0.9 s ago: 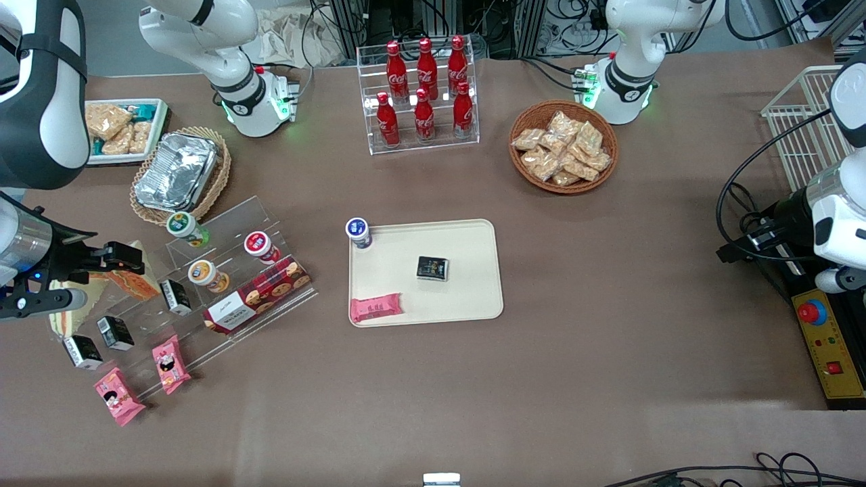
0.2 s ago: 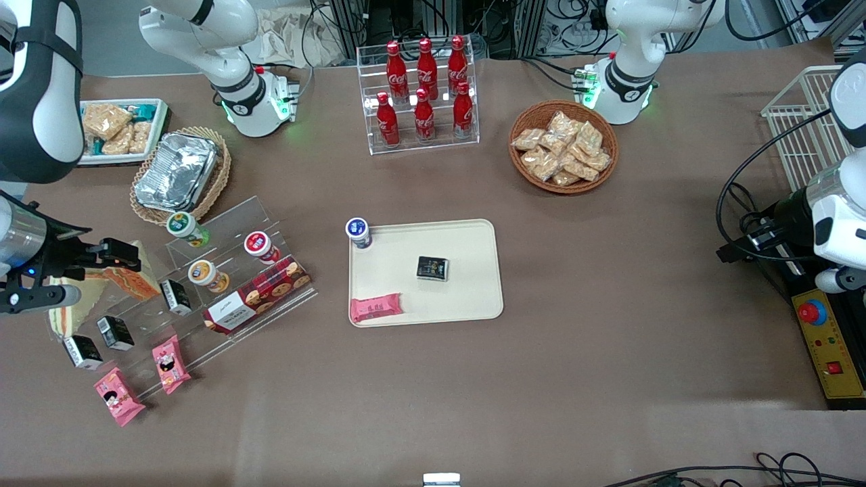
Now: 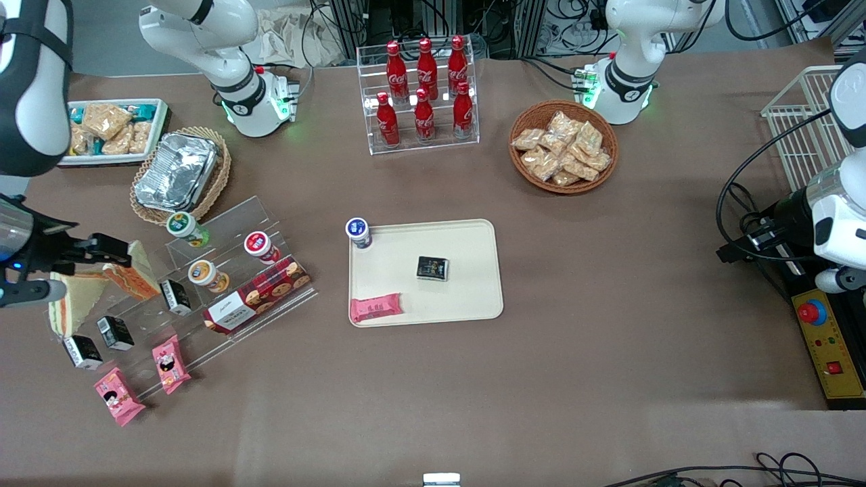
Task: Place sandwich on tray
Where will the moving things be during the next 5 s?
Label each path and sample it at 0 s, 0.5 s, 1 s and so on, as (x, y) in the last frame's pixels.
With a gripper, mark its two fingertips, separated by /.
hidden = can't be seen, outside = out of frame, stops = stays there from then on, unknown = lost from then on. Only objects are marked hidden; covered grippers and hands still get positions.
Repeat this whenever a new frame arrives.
triangular wrapped sandwich: (73, 298) (73, 298) (73, 298) (73, 298) (73, 298) (74, 298) (75, 298) (92, 297) (109, 297) (166, 290) (314, 277)
left gripper: (129, 246)/(131, 261) (79, 246)/(84, 258) (80, 260)/(85, 269) (79, 267)/(83, 275) (78, 273)/(81, 280) (76, 273)/(79, 280) (75, 272)/(77, 280) (81, 270)/(80, 280) (88, 269)/(82, 280) (139, 264)/(131, 277) (295, 261)/(289, 274)

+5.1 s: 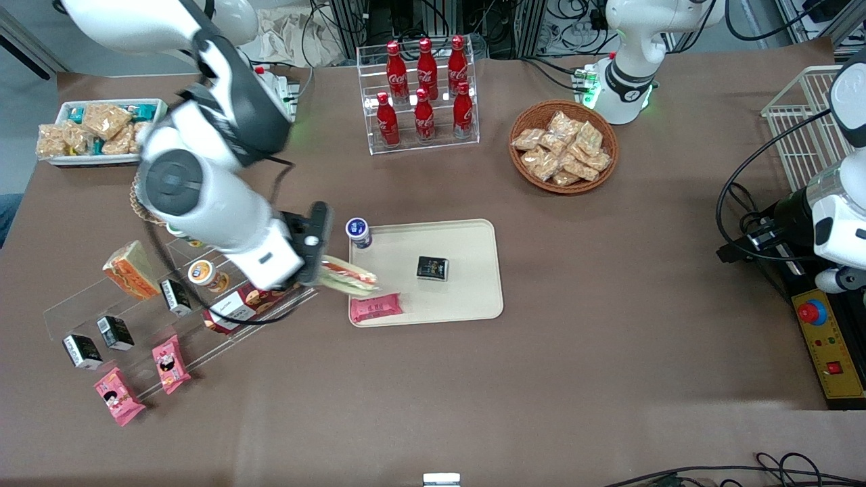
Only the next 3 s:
triangular wrapped sandwich: (346, 276) (412, 287) (437, 290) (448, 295) (444, 297) stops
left gripper: (330, 262)/(325, 276) (407, 277)/(401, 288) (437, 279)/(428, 288) (449, 285)/(436, 294) (441, 291)/(421, 301) (381, 276)/(367, 288) (288, 244)/(282, 258)

